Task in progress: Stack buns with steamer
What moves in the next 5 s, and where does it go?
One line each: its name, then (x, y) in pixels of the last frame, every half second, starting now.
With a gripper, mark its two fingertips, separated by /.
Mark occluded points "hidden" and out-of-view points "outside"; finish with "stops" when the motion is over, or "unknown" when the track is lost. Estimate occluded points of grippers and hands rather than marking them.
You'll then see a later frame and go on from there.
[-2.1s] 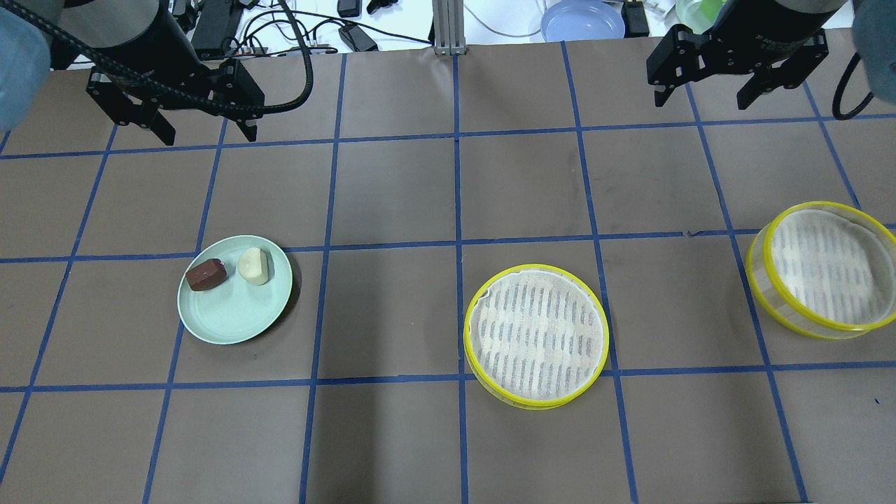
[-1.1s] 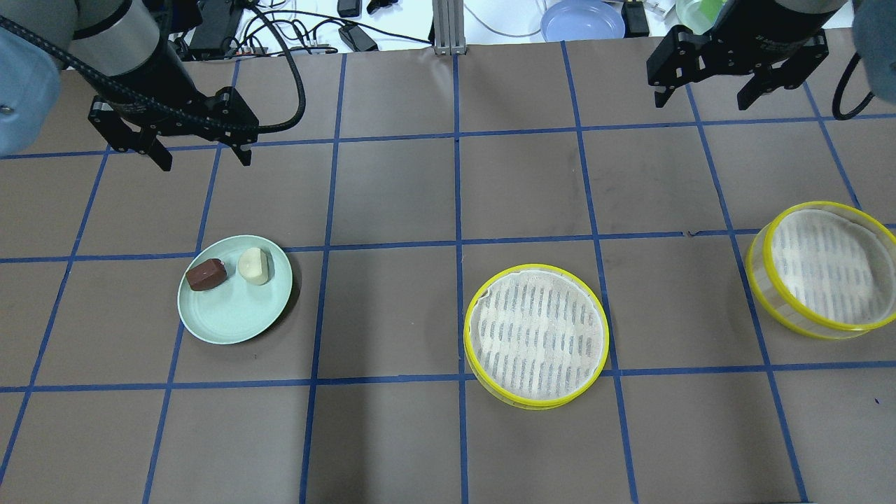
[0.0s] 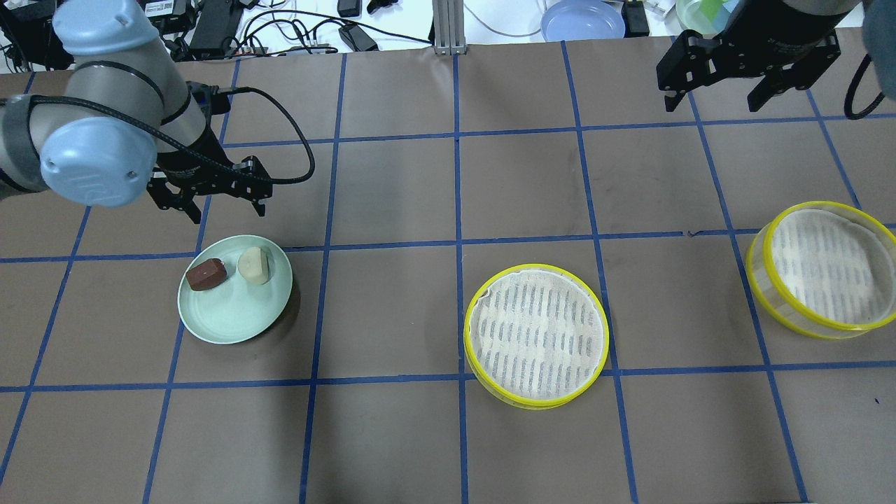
white bun: (253, 266) (253, 266) (253, 266) (254, 266) (259, 266) (258, 241) (340, 214) (442, 237) (497, 294) (492, 311) (477, 308)
yellow-rimmed steamer tray: (826, 270) (826, 270) (826, 270) (826, 270) (826, 270) (833, 274) (837, 276) (858, 257) (841, 240) (790, 236) (731, 238)
robot's left gripper: (202, 220)/(260, 212) (228, 242)/(279, 237) (236, 258)/(277, 254) (238, 265)/(278, 261) (249, 268)/(269, 266) (253, 241)/(259, 240) (325, 204)/(330, 203) (438, 233)/(442, 232) (493, 288)/(498, 287) (487, 311)/(496, 309) (464, 307)/(514, 296)
robot's right gripper: (671, 105)/(749, 105) (705, 113)/(783, 108) (865, 154)/outside outside outside outside outside outside outside (885, 223)/(891, 222) (813, 239)/(820, 239)

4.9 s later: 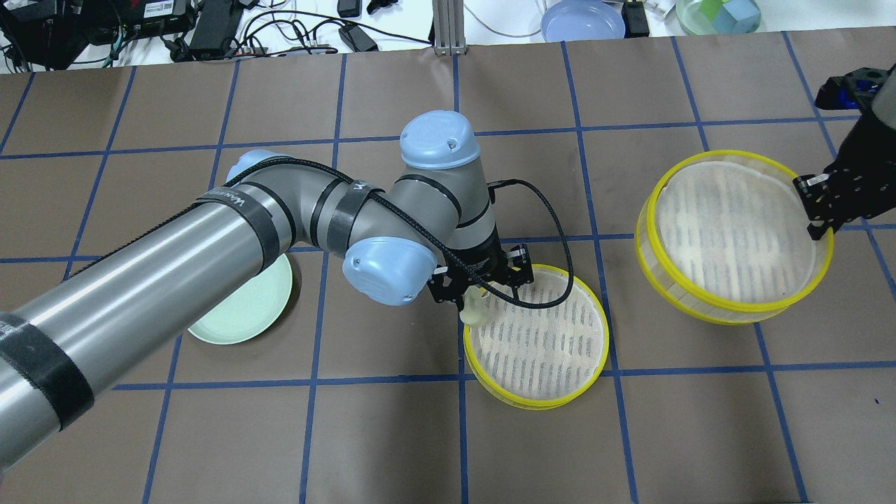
white bun: (475, 307) (490, 317) (503, 323) (508, 323) hidden hidden hidden hidden hidden hidden hidden
yellow-rimmed steamer tray: (734, 237) (719, 247) (701, 255) (666, 262) (581, 290) (542, 311) (548, 326) stops
robot's left gripper: (466, 308)/(512, 298) (466, 307)/(521, 294) (473, 306)/(530, 291) (369, 221)/(428, 212) (203, 175)/(262, 179) (165, 200)/(215, 209) (189, 227)/(233, 239) (196, 238)/(238, 250) (192, 251)/(234, 261) (188, 258)/(230, 267) (196, 268)/(228, 273)
robot's right gripper: (822, 233)/(828, 233) (798, 253)/(804, 253) (794, 254)/(801, 254) (748, 264)/(755, 264) (643, 294)/(648, 294) (610, 313)/(616, 313) (620, 313)/(626, 311) (622, 306)/(628, 305) (618, 305)/(623, 303) stops

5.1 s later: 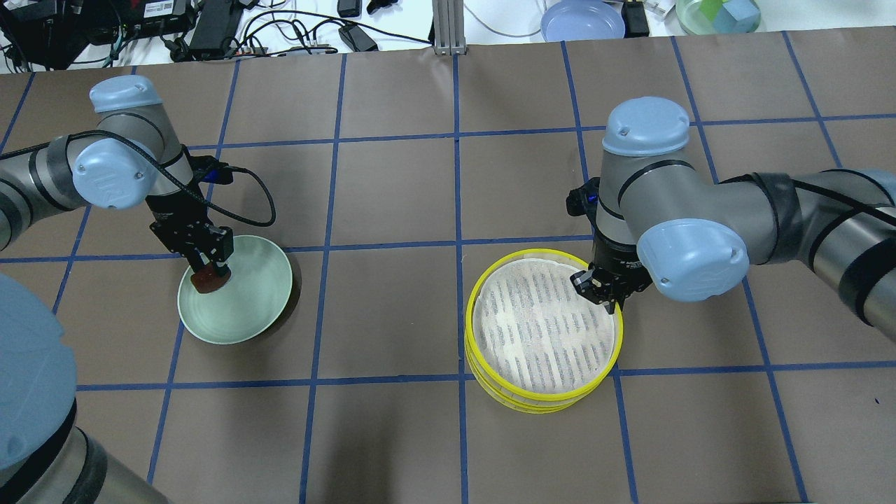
brown bun: (210, 277) (210, 271) (201, 248) (223, 218) (294, 202) (394, 211) (457, 251) (503, 298) (521, 302) (533, 301) (533, 301)
robot's left gripper: (198, 269)/(226, 274) (208, 267)/(214, 268) (199, 243)/(203, 243) (208, 217)/(211, 217) (286, 190)/(290, 190) (394, 201)/(398, 201) (482, 248)/(486, 247) (503, 290)/(507, 289) (451, 285)/(496, 281) (379, 216)/(442, 209) (247, 142)/(315, 143)
robot's right gripper: (614, 309)/(619, 307) (614, 309)/(619, 308) (599, 307)/(636, 297) (598, 225)/(664, 210) (655, 113)/(739, 106) (671, 92)/(760, 96) stops

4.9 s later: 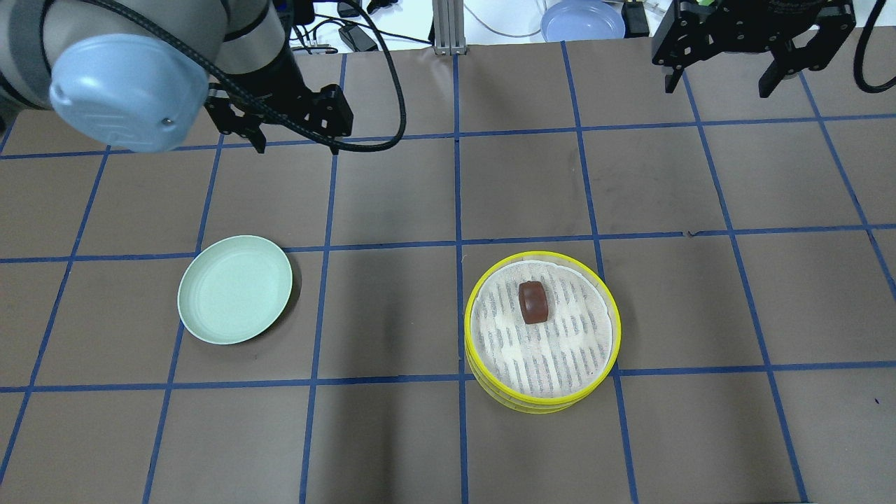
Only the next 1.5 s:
robot's left gripper: (268, 149)/(335, 150) (159, 124)/(233, 121) (151, 130)/(226, 125) (158, 140)/(231, 135)

